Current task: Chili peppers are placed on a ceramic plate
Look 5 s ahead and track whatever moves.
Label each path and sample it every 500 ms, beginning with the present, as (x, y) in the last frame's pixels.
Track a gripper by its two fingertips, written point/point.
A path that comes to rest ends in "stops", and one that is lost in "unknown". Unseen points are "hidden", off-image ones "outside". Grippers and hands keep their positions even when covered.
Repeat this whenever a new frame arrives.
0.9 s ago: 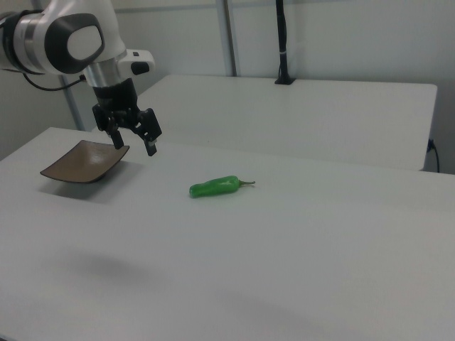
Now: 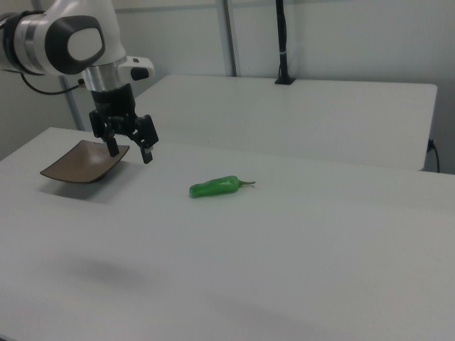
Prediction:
green chili pepper: (216, 187) (216, 187) (216, 187) (216, 187) (216, 187) (216, 187) (216, 187) (216, 186) (216, 186) (215, 180) (210, 164)
gripper: (148, 161)/(118, 155) (148, 161)/(118, 155) (156, 160)/(128, 151) (186, 159)/(162, 148) (211, 169)/(194, 151) (216, 176)/(205, 155) (221, 185)/(213, 163) (221, 195)/(213, 174) (222, 195)/(217, 184) (221, 190)/(218, 182) (217, 171)/(213, 163)

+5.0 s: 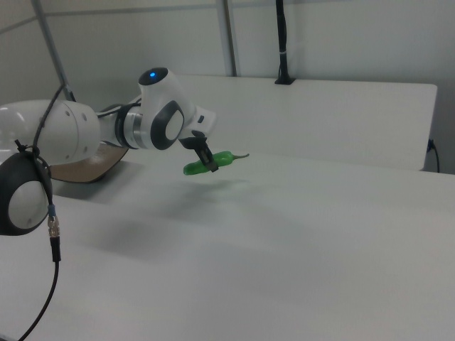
green chili pepper: (210, 163) (169, 157) (128, 151) (104, 149) (88, 149) (85, 156) (83, 163) stops
gripper: (216, 171)/(213, 163) (182, 163)/(178, 156) (133, 158)/(128, 152) (104, 150)/(99, 143) (91, 152)/(85, 145) (95, 155)/(78, 136) (103, 155)/(87, 136) (100, 162)/(82, 149) (97, 163)/(74, 157) (122, 169)/(96, 167) (137, 169)/(110, 165)

